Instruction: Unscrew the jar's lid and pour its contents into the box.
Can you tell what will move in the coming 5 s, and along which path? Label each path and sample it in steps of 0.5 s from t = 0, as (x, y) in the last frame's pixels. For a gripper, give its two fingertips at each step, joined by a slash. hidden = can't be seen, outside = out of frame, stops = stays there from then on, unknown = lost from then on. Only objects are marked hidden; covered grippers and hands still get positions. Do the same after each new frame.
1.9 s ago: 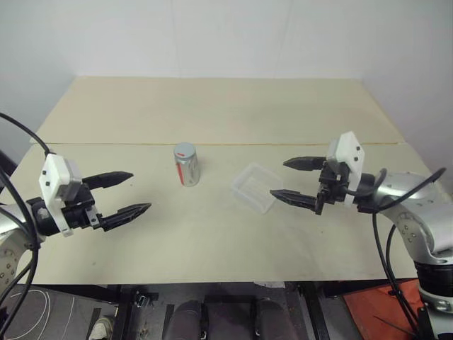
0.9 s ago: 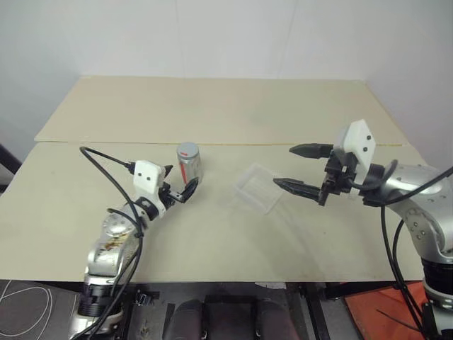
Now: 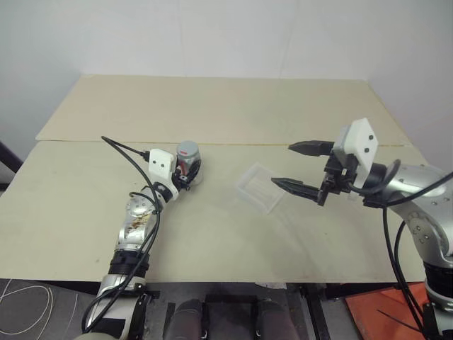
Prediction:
silver jar with red stripe: (190, 165) (195, 159) (213, 167) (215, 169) (215, 181) (215, 180) (219, 172) (215, 171) (207, 171) (210, 169) (219, 166)
grey lid with red arrow: (188, 149) (193, 141) (212, 144) (213, 147) (214, 157) (214, 158) (217, 151) (213, 150) (204, 149) (208, 147) (217, 144)
left gripper: (181, 155)/(200, 160) (191, 147)/(207, 155) (214, 151)/(221, 170) (216, 152)/(225, 171) (217, 162)/(226, 185) (218, 162)/(226, 186) (220, 156)/(229, 178) (217, 155)/(225, 176) (210, 155)/(217, 175) (213, 154)/(222, 173) (220, 151)/(229, 170)
right gripper: (288, 147)/(270, 178) (262, 137)/(245, 170) (216, 127)/(200, 159) (207, 135)/(196, 157) (199, 140)/(204, 174) (209, 136)/(210, 174) (210, 123)/(195, 157) (206, 127)/(190, 159) (258, 114)/(239, 140) (244, 121)/(229, 152) (208, 121)/(193, 153)

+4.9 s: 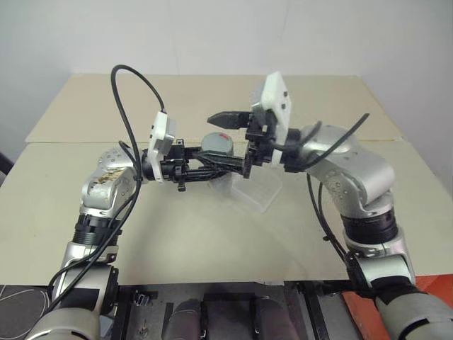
silver jar with red stripe: (219, 166) (218, 166) (216, 166) (213, 166) (215, 166) (215, 166) (216, 161) (221, 148) (227, 134) (270, 148) (262, 131)
grey lid with red arrow: (217, 144) (216, 143) (214, 144) (212, 145) (213, 145) (213, 145) (227, 148) (265, 172) (303, 196) (319, 204) (316, 201)
left gripper: (221, 151)/(229, 170) (219, 150)/(227, 170) (217, 151)/(226, 171) (216, 152)/(224, 171) (217, 152)/(226, 171) (217, 152)/(226, 172) (220, 147)/(227, 167) (225, 134)/(230, 156) (231, 122)/(233, 144) (284, 154)/(277, 147) (276, 131)/(268, 135)
right gripper: (207, 120)/(193, 154) (211, 121)/(196, 152) (235, 121)/(218, 150) (252, 125)/(236, 155) (222, 124)/(208, 159) (212, 129)/(200, 156) (223, 132)/(211, 154) (260, 149)/(246, 169) (298, 167)/(280, 185) (290, 169)/(277, 192) (290, 171)/(277, 194)

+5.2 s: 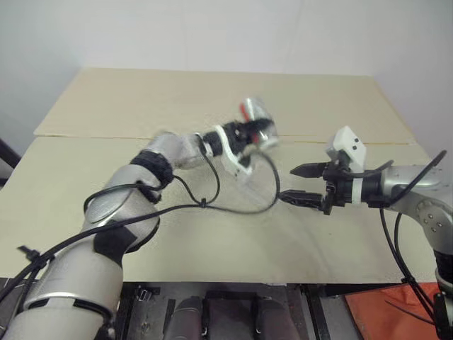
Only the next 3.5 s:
silver jar with red stripe: (258, 124) (189, 119) (219, 128) (235, 116) (237, 122) (218, 123) (206, 161) (205, 164)
left gripper: (273, 123)/(265, 130) (180, 110)/(199, 114) (218, 118)/(229, 132) (243, 104)/(241, 125) (246, 112)/(242, 131) (212, 116)/(229, 127) (197, 153)/(217, 161) (194, 161)/(217, 174)
right gripper: (290, 172)/(277, 195) (289, 162)/(273, 186) (286, 164)/(272, 186) (298, 163)/(283, 187) (308, 162)/(292, 186) (311, 159)/(294, 183) (309, 157)/(292, 182) (306, 158)/(290, 183)

